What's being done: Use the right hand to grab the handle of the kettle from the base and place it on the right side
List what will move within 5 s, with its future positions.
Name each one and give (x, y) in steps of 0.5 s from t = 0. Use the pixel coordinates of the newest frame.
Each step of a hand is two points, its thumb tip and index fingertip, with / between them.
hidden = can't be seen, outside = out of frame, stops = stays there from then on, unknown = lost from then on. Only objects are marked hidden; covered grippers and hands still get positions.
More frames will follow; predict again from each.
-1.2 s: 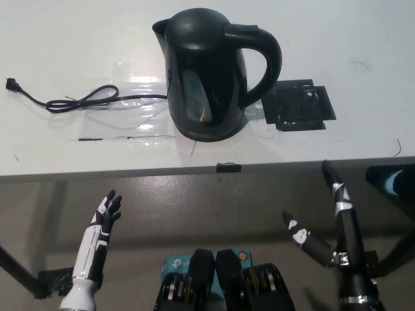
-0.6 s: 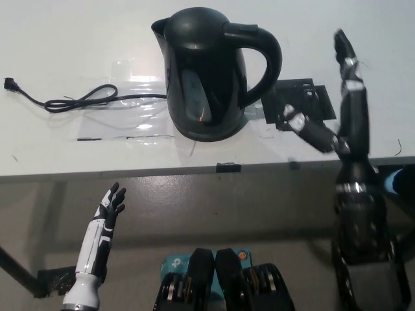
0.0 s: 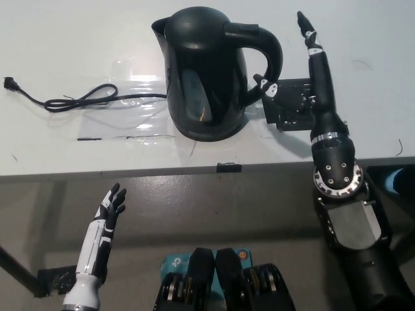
black electric kettle: (211, 72) (211, 72) (211, 72) (211, 70) (212, 67) (210, 66) (220, 37) (256, 7) (306, 12) (318, 45) (319, 62)
right robot hand: (255, 76)/(300, 12) (250, 67)/(291, 3) (247, 63)/(285, 1) (249, 55)/(273, 5) (253, 46)/(259, 10) (246, 43)/(251, 2) (258, 17)/(265, 1) (299, 0)/(309, 0) (347, 0)/(361, 0) (357, 25)/(372, 6) (358, 43)/(392, 4)

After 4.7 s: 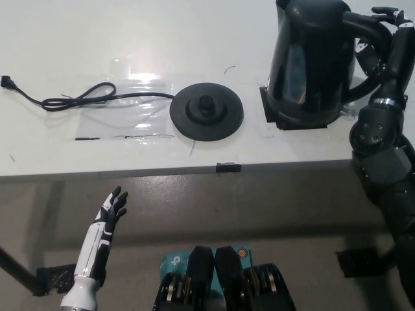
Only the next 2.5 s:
right robot hand: (357, 38)/(373, 10) (358, 46)/(404, 1) (354, 62)/(399, 14) (356, 58)/(412, 0) (355, 106)/(414, 47) (300, 219)/(356, 157)

